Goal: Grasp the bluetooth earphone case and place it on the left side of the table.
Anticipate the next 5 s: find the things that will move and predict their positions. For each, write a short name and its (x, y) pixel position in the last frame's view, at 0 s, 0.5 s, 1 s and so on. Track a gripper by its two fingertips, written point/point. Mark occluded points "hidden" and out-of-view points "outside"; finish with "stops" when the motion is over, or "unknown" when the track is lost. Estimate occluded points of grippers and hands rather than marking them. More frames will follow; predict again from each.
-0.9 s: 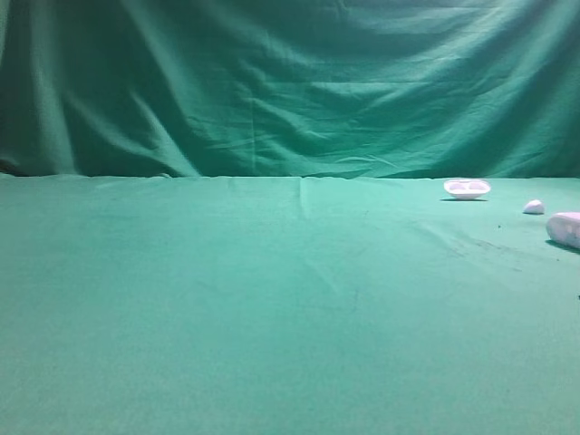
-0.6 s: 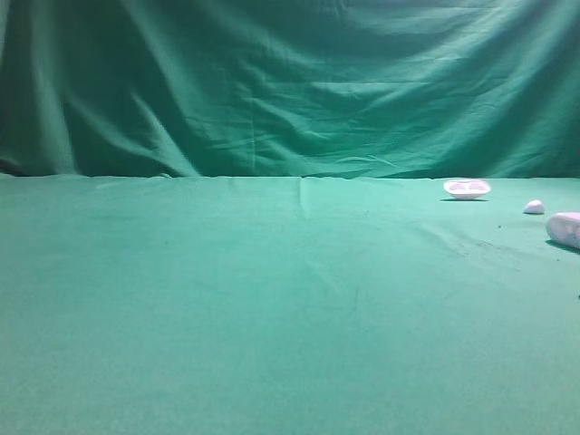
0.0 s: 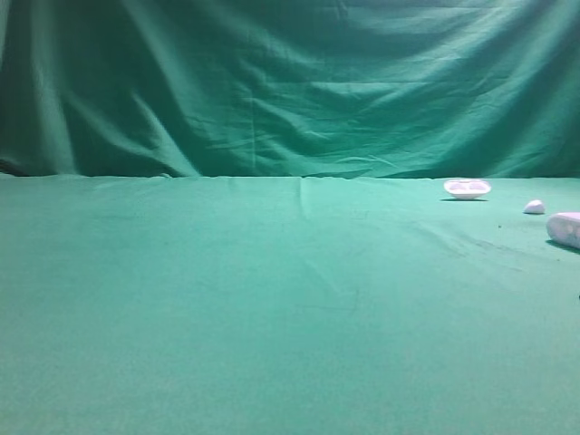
white earphone case: (569, 230) (569, 230) (569, 230) (569, 230) (569, 230) (569, 230) (425, 167) (245, 89) (95, 190) (82, 219) (82, 219)
black robot gripper: outside outside outside outside (576, 163)/(578, 163) (561, 228)/(578, 227) (409, 172)/(441, 173) (221, 86)/(268, 91) (60, 184)/(129, 184) (32, 181)/(135, 182) outside

